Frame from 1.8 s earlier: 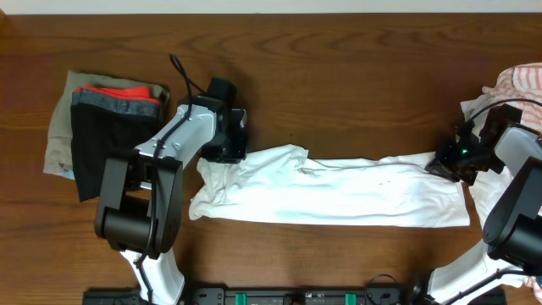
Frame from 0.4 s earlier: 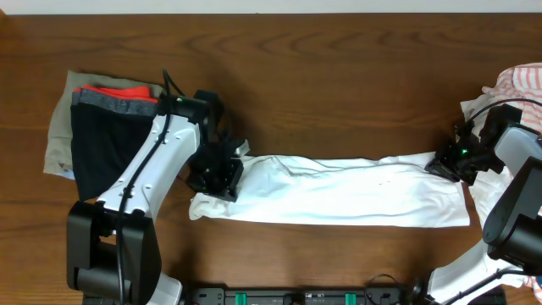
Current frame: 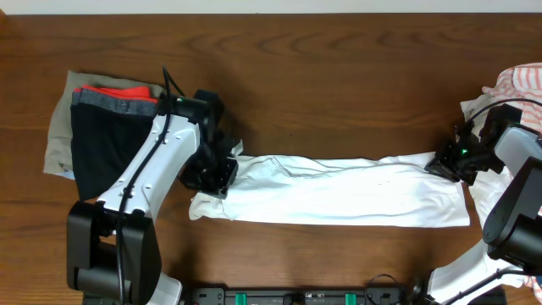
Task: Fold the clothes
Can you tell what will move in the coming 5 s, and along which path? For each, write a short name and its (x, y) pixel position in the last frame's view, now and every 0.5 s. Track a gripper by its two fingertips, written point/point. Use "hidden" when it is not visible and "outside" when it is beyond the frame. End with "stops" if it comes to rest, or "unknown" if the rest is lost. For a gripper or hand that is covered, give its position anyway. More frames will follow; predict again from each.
robot's left gripper: (225, 196)/(226, 196) (223, 174)/(228, 176) (245, 170)/(245, 170) (252, 199)/(253, 199) (233, 202)/(233, 202) (223, 202)/(224, 201) (218, 188)/(219, 188) stops
robot's right gripper: (427, 168)/(430, 171) (427, 168)/(430, 171) (427, 168)/(430, 171) (427, 169)/(430, 171) (426, 169)/(430, 172) (426, 170)/(430, 173) (436, 168)/(445, 175) (456, 176)/(468, 186) (448, 187)/(460, 197) (454, 184)/(471, 197) (449, 182)/(464, 193)

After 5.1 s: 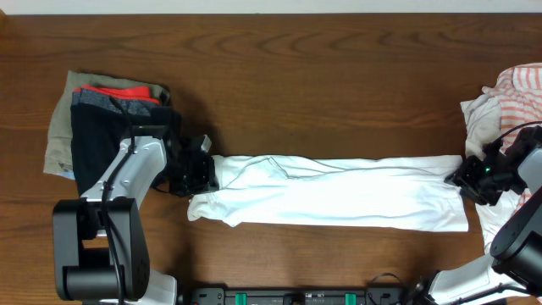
white T-shirt: (332, 192) (332, 192) (351, 183) (358, 182) (346, 183) (330, 184) (320, 186) stops
robot's left gripper: (217, 187)/(218, 187) (217, 188)/(218, 187) (228, 176)/(229, 175) (231, 160)/(232, 160) stops
robot's right gripper: (446, 181)/(459, 191) (443, 185)/(443, 185) (465, 166)/(465, 166) (488, 156)/(488, 156) (424, 148)/(424, 148) (372, 152)/(372, 152) (346, 159)/(348, 159) (333, 163)/(346, 165) (359, 167)/(372, 168) (362, 180)/(370, 180) (363, 171)/(372, 169)

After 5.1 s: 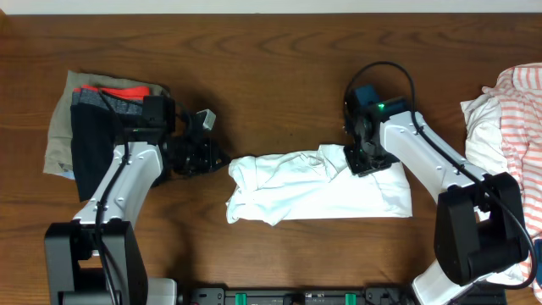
robot's left gripper: (229, 159)/(230, 159) (229, 159)/(230, 159) (229, 159)/(230, 159) (229, 159)/(230, 159) (229, 162)/(230, 162) (229, 163)/(230, 162) (223, 164)/(236, 162) (225, 183)/(239, 177) (241, 193)/(253, 189) (241, 193)/(255, 187) (257, 188)/(257, 187)
robot's right gripper: (359, 171)/(369, 168) (354, 174)/(368, 169) (362, 179)/(362, 179) (338, 201)/(345, 196) (339, 193)/(346, 189) (329, 208)/(338, 204) (322, 161)/(333, 156) (333, 152)/(345, 147) stops

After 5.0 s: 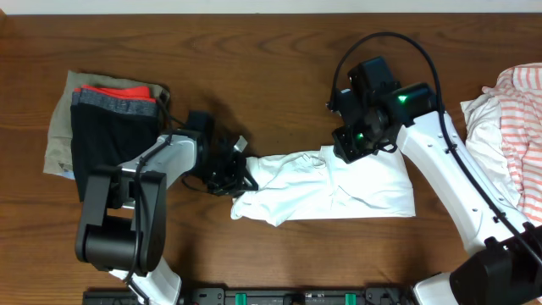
white T-shirt: (325, 186) (273, 175) (248, 159) (277, 169) (290, 176) (288, 174) (287, 174) (287, 174) (287, 174) (288, 175) (294, 180)
robot's left gripper: (257, 188)/(257, 187) (201, 160)/(201, 160) (195, 130)/(196, 130) (277, 146)/(278, 146) (307, 165)/(313, 167) (303, 159)/(312, 162) (243, 131)/(255, 132) (237, 129)/(250, 130) stops
robot's right gripper: (336, 153)/(348, 148) (346, 146)/(358, 143) (376, 138)/(390, 136) (384, 136)/(398, 136) (384, 137)/(398, 137) (381, 138)/(396, 137) (332, 158)/(345, 156) (301, 181)/(314, 177) (302, 186)/(316, 182) (312, 193)/(312, 193) (326, 209)/(326, 209)

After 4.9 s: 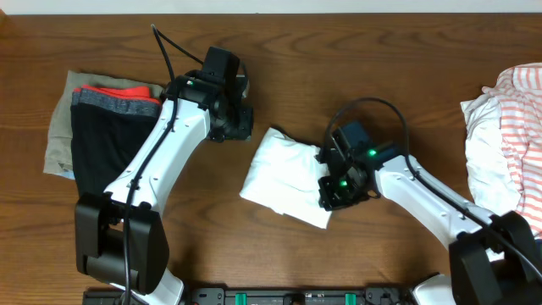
white T-shirt: (292, 179) (299, 186) (299, 186) (299, 186) (308, 187) (311, 189) stops
robot's left gripper: (236, 129)/(251, 130) (236, 130)/(251, 131) (236, 130)/(251, 131) (236, 130)/(251, 131) (236, 130)/(251, 131) (236, 131)/(250, 132) (235, 131)/(250, 132) (235, 131)/(250, 132) (235, 132)/(250, 133) (235, 133)/(250, 134) (260, 131)/(273, 134)
robot's right gripper: (321, 205)/(321, 205) (350, 209)/(353, 209) (332, 158)/(344, 157) (329, 171)/(329, 171) (351, 171)/(351, 171) (365, 208)/(373, 208) (356, 198)/(361, 197) (342, 211)/(354, 211) (343, 225)/(343, 225) (360, 229)/(366, 229) (342, 160)/(342, 160)

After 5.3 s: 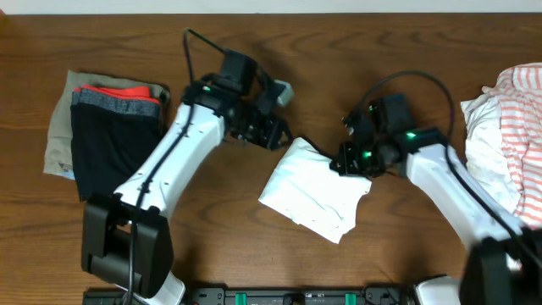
white T-shirt: (313, 190) (313, 189) (312, 189) (298, 172) (285, 169) (281, 174) (280, 174) (279, 179) (280, 184) stops
robot's left gripper: (282, 136)/(294, 141) (304, 170)/(314, 176) (301, 178)/(312, 181) (279, 158)/(289, 159) (262, 164)/(268, 160) (263, 173)/(270, 169) (245, 116)/(258, 118) (246, 148)/(258, 149) (244, 183)/(256, 182) (220, 166)/(233, 163) (242, 161)/(252, 161)
robot's right gripper: (330, 167)/(330, 167) (331, 181)/(331, 181) (346, 193)/(347, 194) (360, 196)/(361, 196) (364, 179)/(367, 179) (343, 176)/(346, 176) (320, 187)/(323, 186) (317, 195)/(321, 193) (323, 168)/(330, 167) (328, 158)/(335, 157) (304, 175)/(312, 171)

